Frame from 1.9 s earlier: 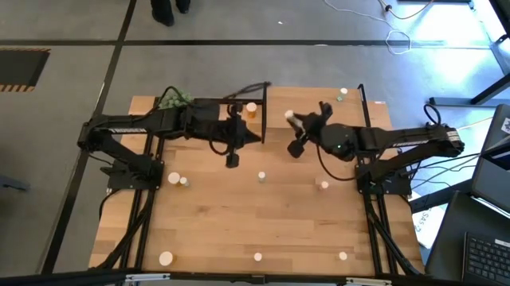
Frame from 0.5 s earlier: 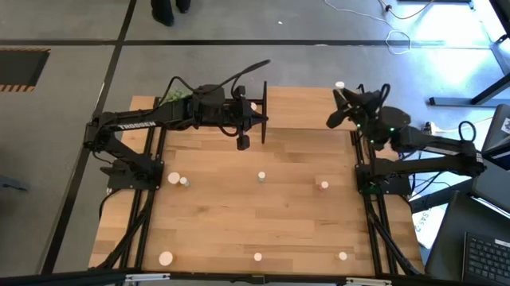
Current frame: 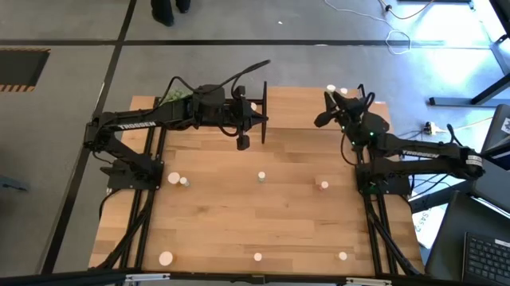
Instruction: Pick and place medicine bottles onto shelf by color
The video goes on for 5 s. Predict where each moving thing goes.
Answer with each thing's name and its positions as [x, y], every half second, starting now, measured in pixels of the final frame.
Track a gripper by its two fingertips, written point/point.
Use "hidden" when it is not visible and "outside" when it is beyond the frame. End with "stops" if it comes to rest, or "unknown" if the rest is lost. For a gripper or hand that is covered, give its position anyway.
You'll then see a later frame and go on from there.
yellow medicine bottle with white cap: [332, 95] [331, 97] [327, 99] [323, 102] [322, 103] [321, 104] [321, 106] [325, 108] stops
robot's right gripper: [326, 92]/[331, 90] [326, 95]/[331, 94] [322, 97]/[327, 96] [319, 100]/[324, 99] [319, 103]/[324, 102] [316, 103]/[321, 101] [318, 103]/[324, 102] [320, 107]/[325, 106] stops

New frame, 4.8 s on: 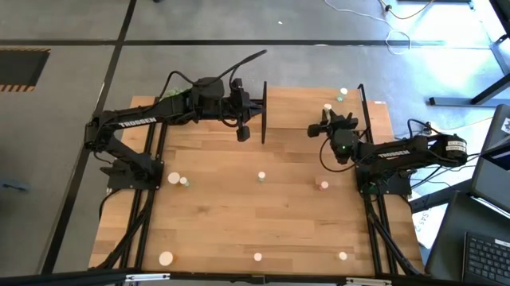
robot's right gripper: [323, 110]/[329, 109] [320, 111]/[326, 109] [320, 111]/[325, 110] [320, 111]/[326, 110] [319, 113]/[327, 110] [318, 111]/[327, 109] [322, 104]/[331, 101] [319, 110]/[327, 104] [329, 122]/[335, 116] [323, 116]/[330, 113] [323, 104]/[331, 103]

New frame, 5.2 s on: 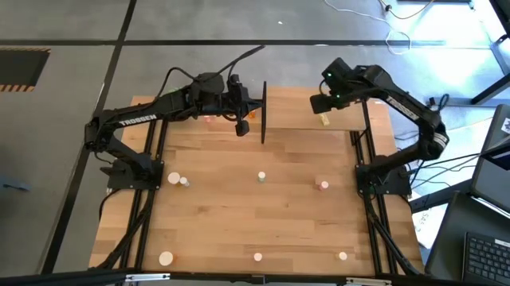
yellow medicine bottle with white cap: [324, 117] [324, 117] [324, 117] [324, 117] [323, 117] [323, 117] [322, 116] [320, 110] hidden hidden [320, 88]
robot's right gripper: [321, 108]/[329, 107] [317, 113]/[325, 110] [319, 111]/[327, 109] [319, 114]/[327, 112] [317, 115]/[325, 113] [318, 114]/[323, 113] [317, 114]/[323, 112] [314, 106]/[320, 104] [310, 88]/[316, 85] [319, 77]/[326, 75] [318, 82]/[325, 81]

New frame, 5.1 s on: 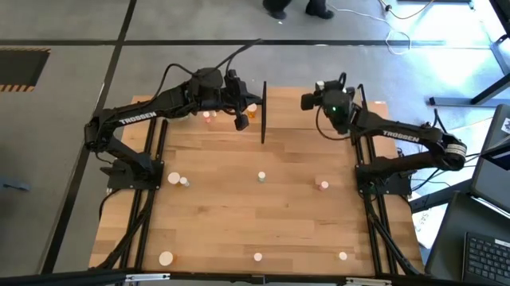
yellow medicine bottle with white cap: [320, 88] [321, 92] [322, 95] [323, 98] [322, 99] [321, 100] [321, 100] [322, 101] [322, 101] [322, 101] hidden
robot's right gripper: [317, 84]/[323, 83] [319, 89]/[325, 88] [320, 92]/[327, 91] [320, 94]/[326, 93] [319, 95]/[325, 94] [318, 96]/[324, 95] [319, 96]/[325, 95] [318, 96]/[327, 95] [317, 93]/[327, 92] [321, 89]/[330, 87] [326, 78]/[336, 77]

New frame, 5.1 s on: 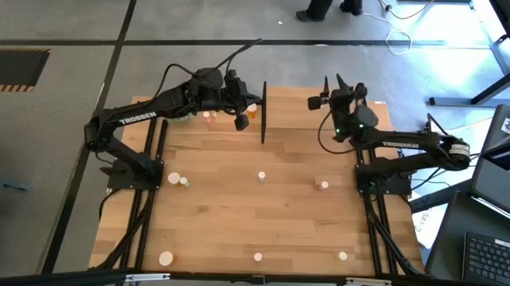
robot's right gripper: [326, 76]/[337, 73] [325, 87]/[334, 80] [328, 118]/[328, 117] [319, 116]/[319, 116] [320, 109]/[320, 109] [316, 112]/[316, 112] [319, 107]/[319, 107] [323, 103]/[323, 103] [321, 110]/[321, 110] [322, 106]/[322, 106] [324, 100]/[324, 100]

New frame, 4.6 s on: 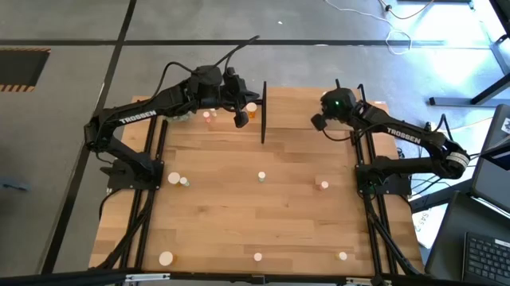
robot's left gripper: [259, 95]/[259, 96] [259, 96]/[259, 96] [259, 95]/[259, 95] [259, 96]/[259, 96] [259, 96]/[259, 96] [257, 96]/[257, 96] [255, 98]/[255, 98] [245, 125]/[245, 125] [217, 163]/[217, 163] [194, 179]/[194, 179] [193, 182]/[193, 182]
robot's right gripper: [323, 104]/[323, 104] [324, 100]/[324, 100] [325, 105]/[325, 105] [325, 100]/[325, 100] [325, 98]/[325, 98] [323, 92]/[323, 92] [326, 100]/[326, 100] [331, 125]/[331, 125] [327, 159]/[327, 159] [318, 168]/[319, 167] [320, 174]/[321, 171]

